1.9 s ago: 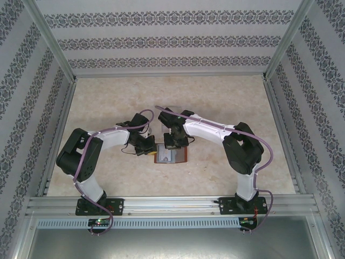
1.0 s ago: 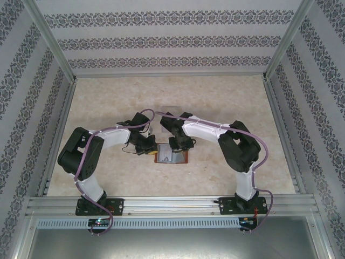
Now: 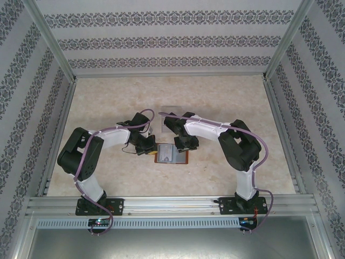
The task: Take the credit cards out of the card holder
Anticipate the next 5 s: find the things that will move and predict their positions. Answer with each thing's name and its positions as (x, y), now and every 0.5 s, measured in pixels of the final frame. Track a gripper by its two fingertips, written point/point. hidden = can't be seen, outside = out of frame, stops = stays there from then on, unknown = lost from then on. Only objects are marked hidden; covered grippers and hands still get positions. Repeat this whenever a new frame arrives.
robot's right gripper: (185, 151)/(191, 149) (180, 146)/(185, 145) (171, 150)/(175, 151) (170, 149)/(173, 150) (168, 150)/(171, 151) (169, 151)/(173, 151) (170, 150)/(174, 151) (171, 151)/(175, 152) (173, 151)/(176, 152) (172, 151)/(174, 152) (170, 150)/(172, 151)

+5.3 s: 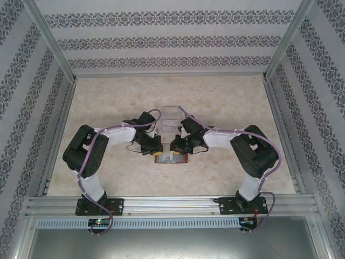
white and pink credit card: (168, 153) (169, 153) (172, 153) (175, 153) (177, 153) (177, 153) (177, 153) (177, 151) (178, 147) (179, 144) (178, 133)
robot's right gripper: (171, 151)/(172, 151) (174, 150)/(175, 151) (178, 150)/(179, 150) (180, 150)/(181, 150) (181, 150)/(182, 150) (182, 150)/(183, 150) (179, 150)/(182, 151) (180, 151)/(180, 151) (181, 150)/(181, 150) (181, 143)/(181, 143) (178, 133)/(178, 132)

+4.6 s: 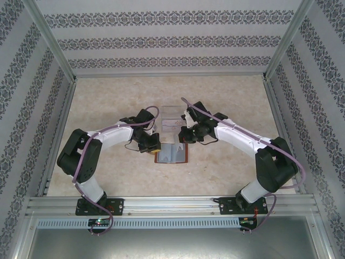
white and pink credit card: (180, 143) (178, 131) (176, 120) (173, 116) (173, 119) (173, 123) stops
robot's left gripper: (159, 150)/(160, 150) (156, 151)/(156, 151) (152, 150)/(152, 150) stops
robot's right gripper: (181, 140)/(181, 140) (178, 131)/(178, 131) (177, 118)/(177, 118) (175, 110)/(175, 110) (175, 114)/(175, 114) (175, 119)/(175, 119) (174, 120)/(174, 117) (173, 112)/(173, 108) (174, 114)/(174, 111) stops

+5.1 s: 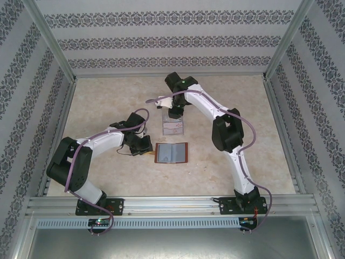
robot's right gripper: (173, 116)/(173, 113) (169, 118)/(171, 116) (166, 133)/(168, 133) (161, 147)/(163, 147) (159, 151)/(161, 151) (156, 152)/(161, 153) (158, 154)/(164, 154) (161, 154)/(168, 154) (167, 154)/(175, 154) (172, 153)/(180, 153) (176, 151)/(176, 151)

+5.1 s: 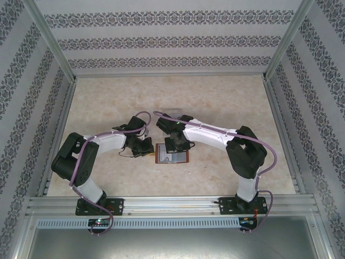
robot's left gripper: (152, 153)/(153, 153) (152, 153)/(153, 153) (152, 154)/(152, 153) (152, 154)/(152, 154) (152, 154)/(152, 154) (151, 154)/(151, 154) (154, 151)/(154, 151) (161, 151)/(161, 151) (161, 153)/(161, 153) stops
robot's right gripper: (175, 151)/(176, 151) (171, 150)/(171, 150) (175, 151)/(176, 151) (180, 153)/(181, 153) (181, 155)/(185, 154) (185, 155)/(191, 154) (178, 150)/(182, 149) (168, 149)/(172, 150) stops

